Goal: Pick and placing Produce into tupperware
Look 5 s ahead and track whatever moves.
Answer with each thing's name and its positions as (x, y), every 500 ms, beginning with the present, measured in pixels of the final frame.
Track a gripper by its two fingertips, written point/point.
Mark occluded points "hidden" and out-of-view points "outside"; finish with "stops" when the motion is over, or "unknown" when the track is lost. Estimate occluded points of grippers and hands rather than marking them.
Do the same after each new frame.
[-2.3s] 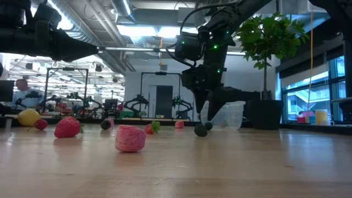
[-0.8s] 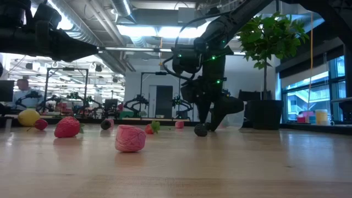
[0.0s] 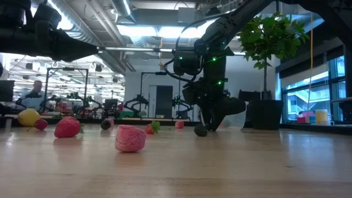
blackberry: (209, 126) (210, 126) (210, 126) (207, 120) (202, 100) (207, 89) (217, 104) (225, 116) (225, 119) (224, 121) (223, 123)
robot's right gripper: (215, 131)/(208, 126) (215, 131)/(208, 127) (213, 130)/(209, 128) (214, 127)/(210, 124) (202, 102)/(199, 100) (211, 82)/(209, 82) (217, 96)/(216, 95) (222, 113)/(221, 113) stops

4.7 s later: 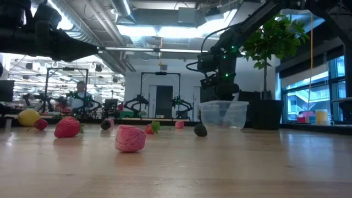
robot's right gripper: (222, 115)/(221, 115) (225, 115)/(224, 114) (207, 89)/(208, 89) (173, 67)/(175, 68) (169, 73)/(170, 76) (177, 98)/(182, 99) (178, 111)/(184, 111) (180, 124)/(186, 123) (179, 125)/(185, 124) (181, 125)/(183, 124) (184, 125)/(184, 125)

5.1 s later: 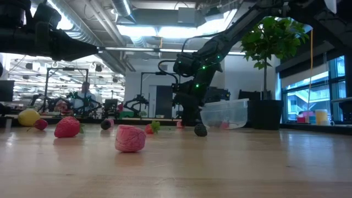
blackberry: (218, 124) (217, 124) (216, 124) (215, 124) (214, 124) (211, 125) (208, 125) stops
pink marshmallow: (181, 124) (194, 112) (207, 99) (220, 94) (223, 114) (216, 119) (205, 119) stops
clear plastic container: (224, 114) (222, 115) (221, 115) (220, 115) (220, 115) (219, 115) (216, 114) stops
red strawberry: (225, 125) (224, 126) (223, 126) (222, 126) (221, 126) (215, 126) (206, 125) stops
robot's right gripper: (184, 125)/(185, 125) (179, 117)/(179, 117) (188, 92)/(189, 92) (223, 91)/(223, 91) (232, 113)/(232, 112) (213, 115)/(213, 115) (208, 115)/(209, 115) (208, 115)/(208, 115) (210, 115)/(212, 115) (202, 88)/(205, 90) (190, 51)/(188, 56)

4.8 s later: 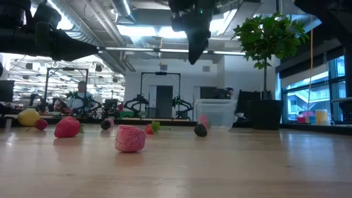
blackberry: (201, 130) (201, 130) (201, 130) (201, 130) (201, 130) (201, 130) (205, 127) (204, 94) (204, 65) (211, 89) (218, 112)
robot's right gripper: (191, 61)/(193, 64) (189, 62)/(184, 68) (200, 116)/(193, 117) (205, 135)/(198, 133) (205, 138)/(200, 136) (205, 138)/(201, 137) (206, 136)/(201, 135) (204, 88)/(200, 88) (201, 67)/(201, 67) (207, 93)/(207, 93) (208, 109)/(208, 108)

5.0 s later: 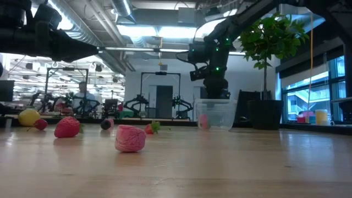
blackberry: (218, 112) (218, 117) (217, 119) (216, 122) (215, 123) stops
robot's right gripper: (208, 109)/(208, 108) (212, 118)/(211, 118) (214, 121)/(213, 120) (214, 121)/(213, 120) (214, 121)/(213, 120) (210, 98)/(210, 98) (193, 45)/(191, 52) (174, 71)/(174, 75) (165, 106)/(166, 107) (166, 128)/(166, 128) (167, 130)/(167, 130)

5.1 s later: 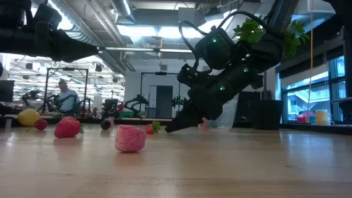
small strawberry with leafy stem: (153, 128) (156, 126) (169, 98) (196, 72) (210, 86) (212, 110) (212, 115) (212, 115) (210, 121) stops
robot's right gripper: (167, 130)/(167, 130) (167, 130)/(167, 130) (183, 91)/(183, 91) (206, 52)/(207, 52) (217, 82)/(217, 82) (219, 107)/(219, 107) (219, 109)/(219, 109) (219, 108)/(219, 108) (219, 108)/(219, 108) (216, 103)/(217, 103) (194, 66)/(194, 68)

